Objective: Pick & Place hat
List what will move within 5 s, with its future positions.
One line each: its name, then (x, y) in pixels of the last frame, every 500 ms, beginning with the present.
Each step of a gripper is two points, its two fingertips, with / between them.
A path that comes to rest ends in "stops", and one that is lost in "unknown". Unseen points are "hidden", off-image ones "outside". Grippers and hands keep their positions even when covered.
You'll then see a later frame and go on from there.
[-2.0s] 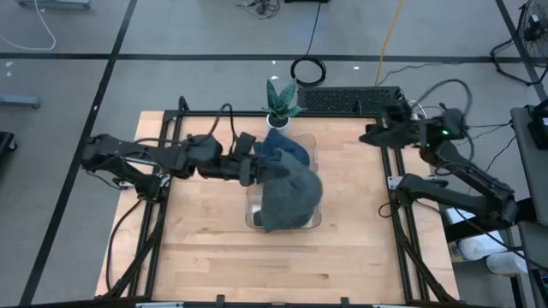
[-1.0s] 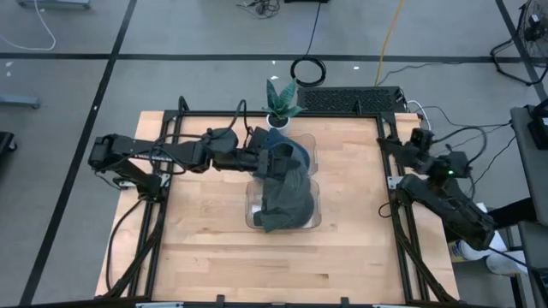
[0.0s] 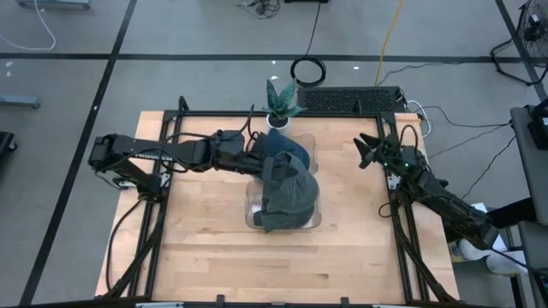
grey-green beanie hat: (289, 194) (287, 194) (287, 198) (286, 203) (283, 204) stops
robot's left gripper: (297, 172)/(297, 172) (295, 172)/(296, 172) (293, 176)/(294, 176) (303, 195)/(303, 195) (289, 200)/(290, 200) (278, 203)/(279, 203) (276, 203)/(285, 203) (269, 197)/(282, 198) (275, 200)/(285, 205) (254, 189)/(259, 195) (234, 164)/(237, 173)
robot's right gripper: (353, 141)/(359, 138) (349, 153)/(355, 147) stops

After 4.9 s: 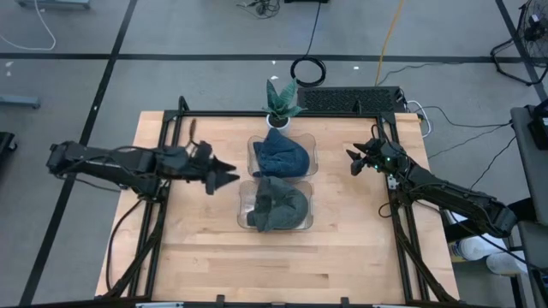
robot's left gripper: (238, 170)/(241, 179) (220, 156)/(221, 167) (214, 161)/(214, 172) stops

